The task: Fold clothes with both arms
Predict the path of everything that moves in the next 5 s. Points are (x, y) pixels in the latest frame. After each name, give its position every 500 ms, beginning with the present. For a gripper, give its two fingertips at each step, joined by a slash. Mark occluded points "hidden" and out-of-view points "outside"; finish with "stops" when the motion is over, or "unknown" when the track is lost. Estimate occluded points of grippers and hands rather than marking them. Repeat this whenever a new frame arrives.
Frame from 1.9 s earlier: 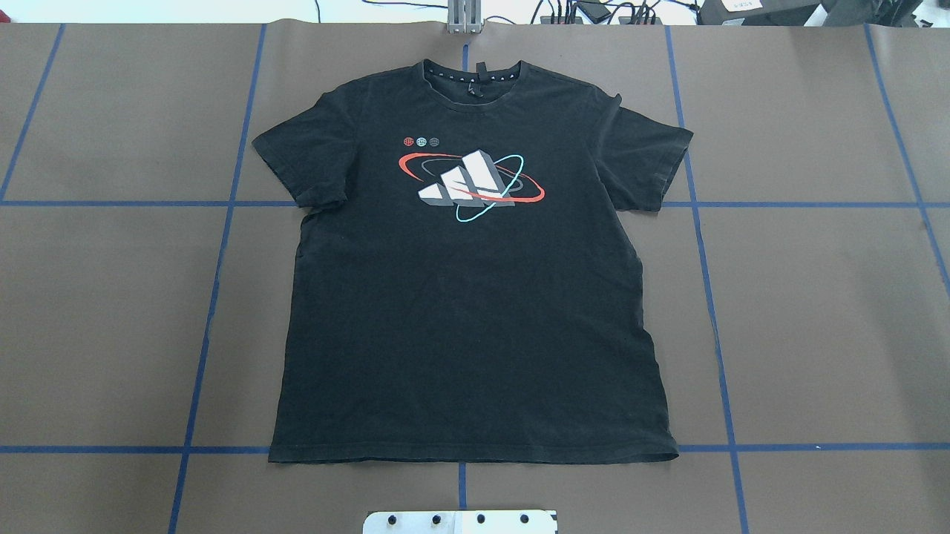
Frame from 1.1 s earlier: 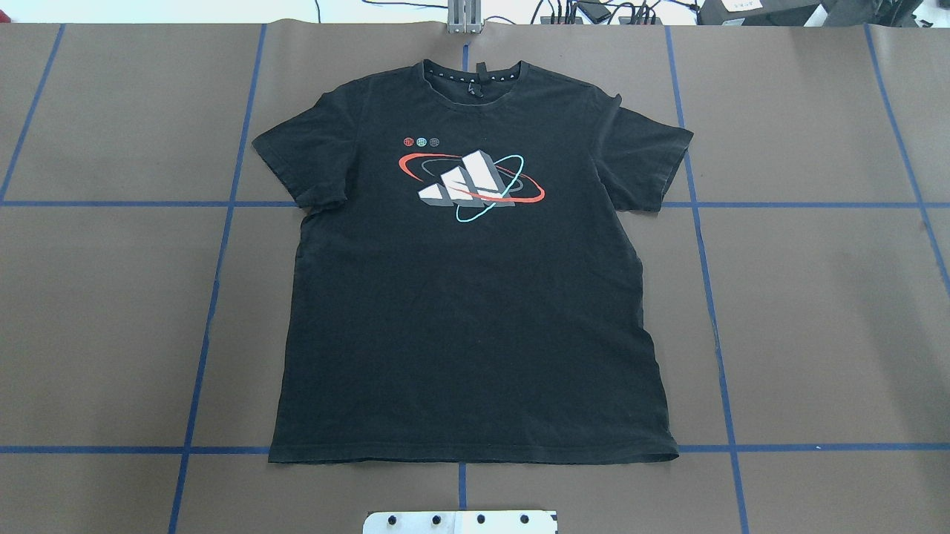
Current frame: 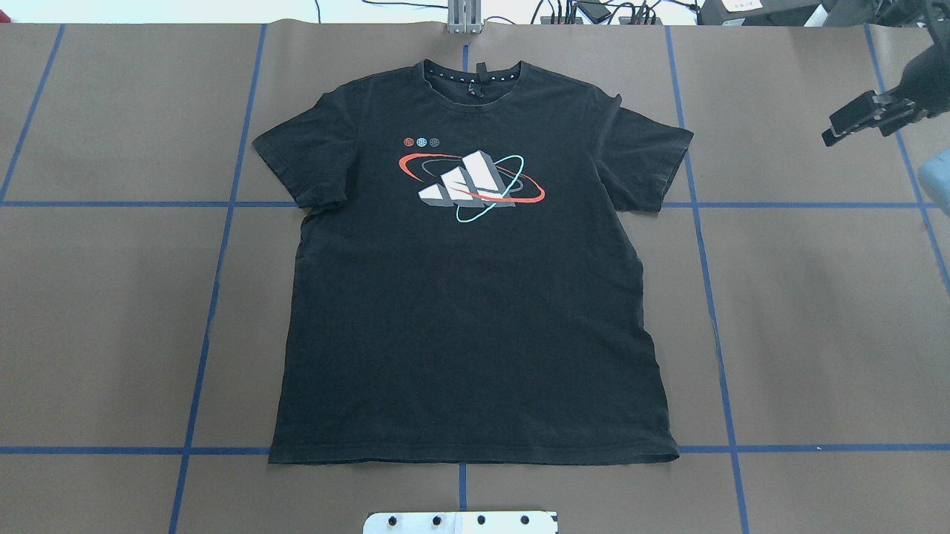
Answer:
robot's left gripper: outside outside/(8, 69) (64, 92)/(108, 102) (78, 97)/(122, 106) stops
robot's right gripper: (825, 141)/(878, 132) (722, 92)/(772, 88) (668, 95)/(713, 95) (663, 116)/(703, 115) (666, 130)/(696, 128) (671, 133)/(695, 132) (677, 133)/(684, 132) (667, 125)/(667, 125) (602, 96)/(603, 96) (536, 103)/(537, 103) (515, 120)/(516, 120)

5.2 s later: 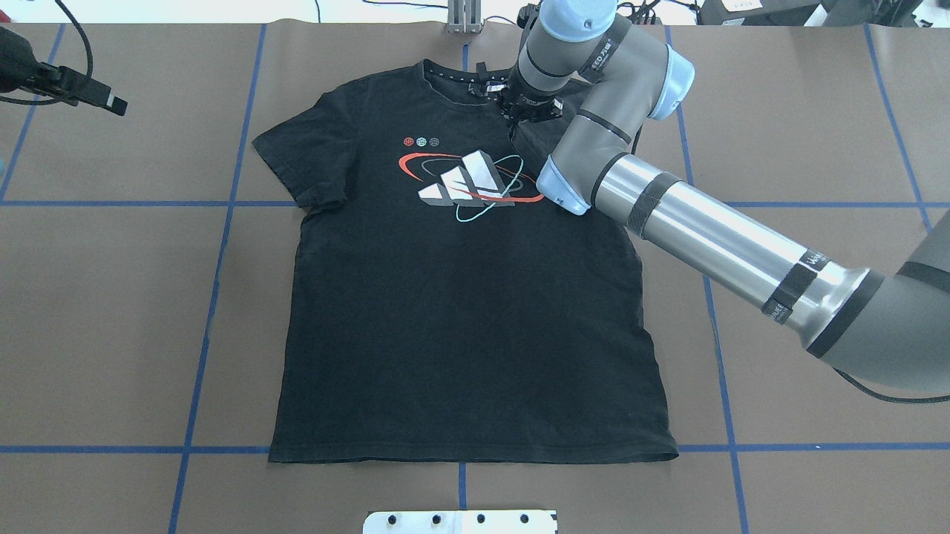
robot's left gripper: (79, 100)/(123, 109) (79, 100)/(123, 110) (105, 106)/(150, 115) (169, 112)/(218, 114) (206, 124)/(254, 125) (229, 129)/(271, 128) (244, 127)/(275, 125) (251, 128)/(274, 127) (247, 133)/(270, 132) (245, 137)/(267, 136) (251, 143)/(268, 142)
robot's right gripper: (510, 124)/(510, 124) (489, 127)/(507, 131) (493, 111)/(540, 120) (555, 95)/(606, 98) (667, 117)/(716, 113) (704, 128)/(752, 121) stops

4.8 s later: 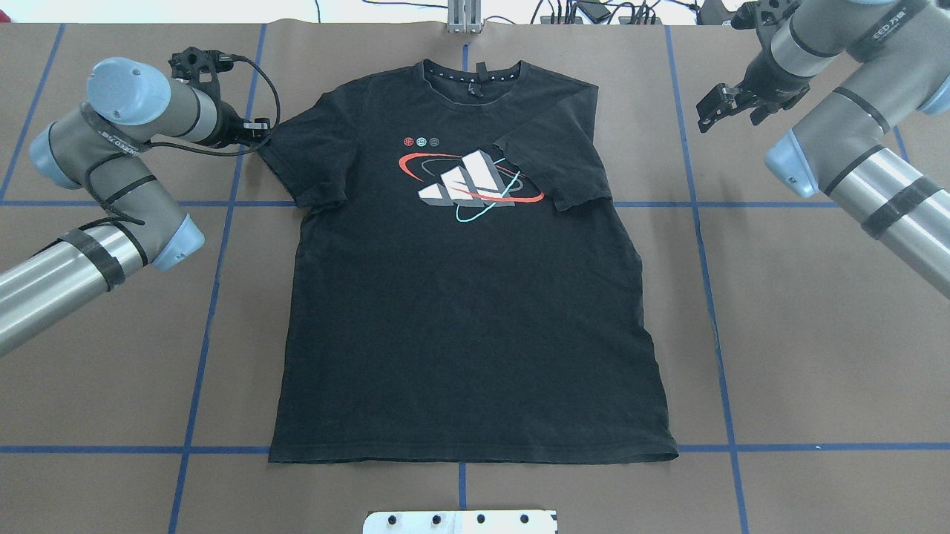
robot's left gripper: (250, 141)/(268, 141) (252, 143)/(267, 142) (264, 143)/(265, 143) (281, 134)/(282, 134) (343, 135)/(344, 135) (403, 149)/(404, 149) (405, 145)/(411, 143) (364, 146)/(412, 136) (292, 201)/(343, 194) (259, 268)/(311, 264) (257, 372)/(312, 368)
robot's right gripper: (701, 129)/(749, 123) (701, 131)/(748, 124) (700, 131)/(747, 124) (699, 130)/(746, 124) (699, 130)/(746, 124) (698, 130)/(746, 124) (696, 130)/(744, 123) (670, 128)/(718, 126) (635, 183)/(687, 186) (626, 314)/(682, 317) (632, 424)/(695, 425)

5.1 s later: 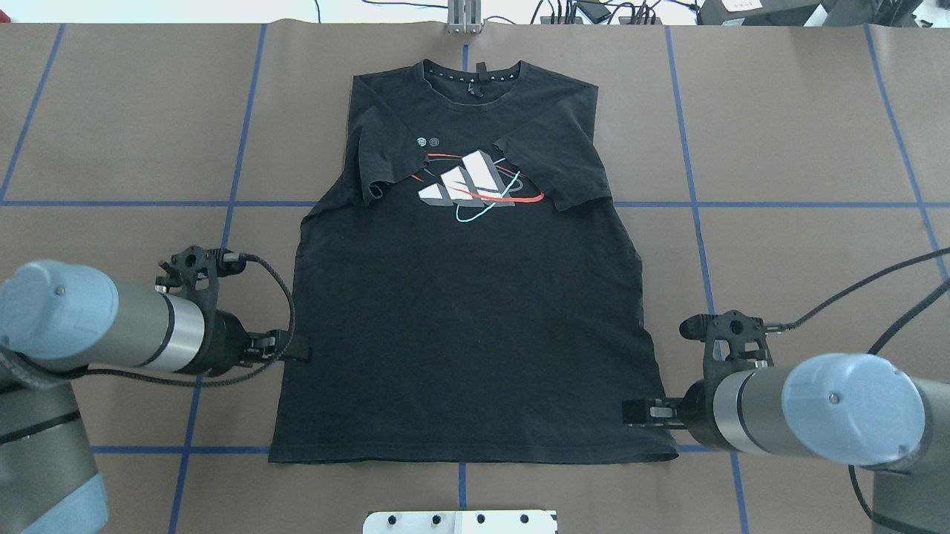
robot's left gripper: (259, 389)/(314, 384) (258, 437)/(315, 433) (256, 454)/(312, 451) (255, 458)/(311, 455) (260, 459)/(310, 456) (274, 460)/(302, 458) (272, 460)/(297, 459) (276, 461)/(291, 460) (284, 460)/(285, 460) stops
robot's right gripper: (633, 434)/(696, 435) (633, 457)/(696, 456) (633, 459)/(696, 457) (626, 457)/(684, 454) (640, 456)/(697, 453) (642, 456)/(698, 454) (641, 457)/(698, 455) (641, 457)/(697, 455) (648, 457)/(705, 455) (659, 461)/(714, 459) (660, 469)/(696, 468)

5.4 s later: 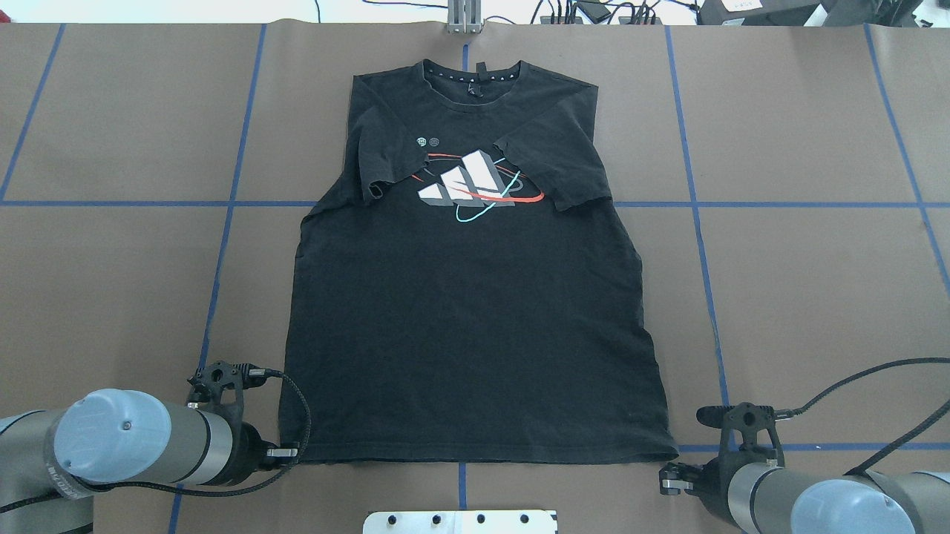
black printed T-shirt: (472, 274) (472, 274) (472, 274) (472, 274) (472, 274) (472, 274) (472, 274) (472, 275) (469, 282) (464, 300) (461, 341)
robot's left gripper: (287, 461)/(288, 460) (289, 460)/(290, 460) (290, 460)/(291, 460) (290, 460)/(291, 460) (290, 460)/(291, 460) (291, 460)/(291, 460) (291, 460)/(292, 460) (292, 461)/(293, 461) (292, 467)/(293, 467) (258, 500)/(259, 500) outside
robot's right gripper: (666, 469)/(681, 469) (668, 467)/(677, 467) (654, 462)/(699, 461) (656, 454)/(697, 453) (657, 452)/(683, 452) (657, 451)/(672, 451) (657, 448)/(671, 448) (664, 447)/(664, 447) (661, 448)/(661, 448) (670, 479)/(670, 479) outside

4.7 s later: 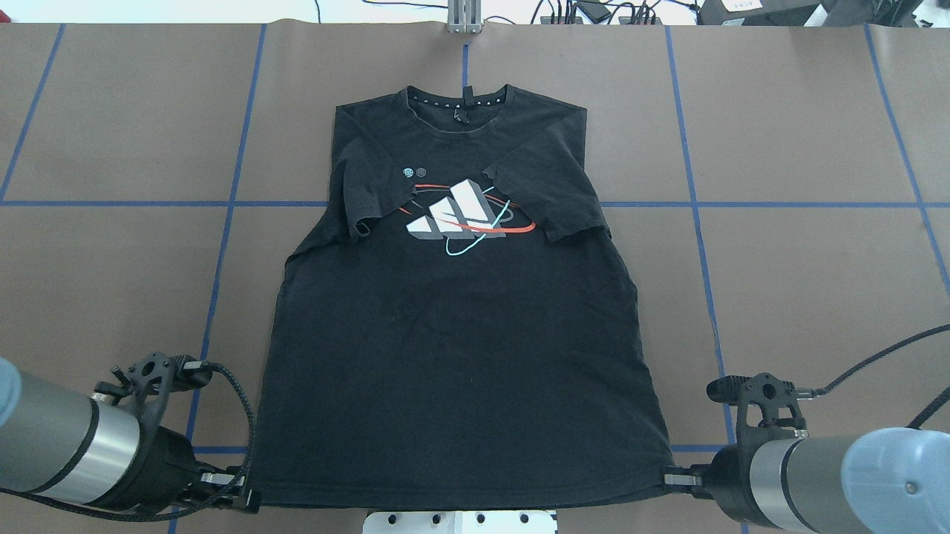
black printed T-shirt: (462, 310) (460, 359) (459, 331) (457, 295) (461, 280) (463, 268) (460, 254) (462, 250) (465, 246) stops
robot's left gripper: (244, 520)/(245, 520) outside (234, 416)/(235, 416) (266, 273)/(267, 273) (278, 213)/(278, 212) (300, 164)/(300, 163) (308, 146)/(309, 146) (316, 147)/(317, 147) (316, 144)/(316, 144) (309, 138)/(310, 138) (308, 133)/(313, 133)
robot's right gripper: (677, 510)/(678, 510) outside (670, 469)/(670, 469) (637, 333)/(637, 333) (645, 250)/(646, 250) (627, 181)/(627, 181) (614, 152)/(615, 152) (622, 144)/(623, 144) (630, 141)/(631, 141) stops

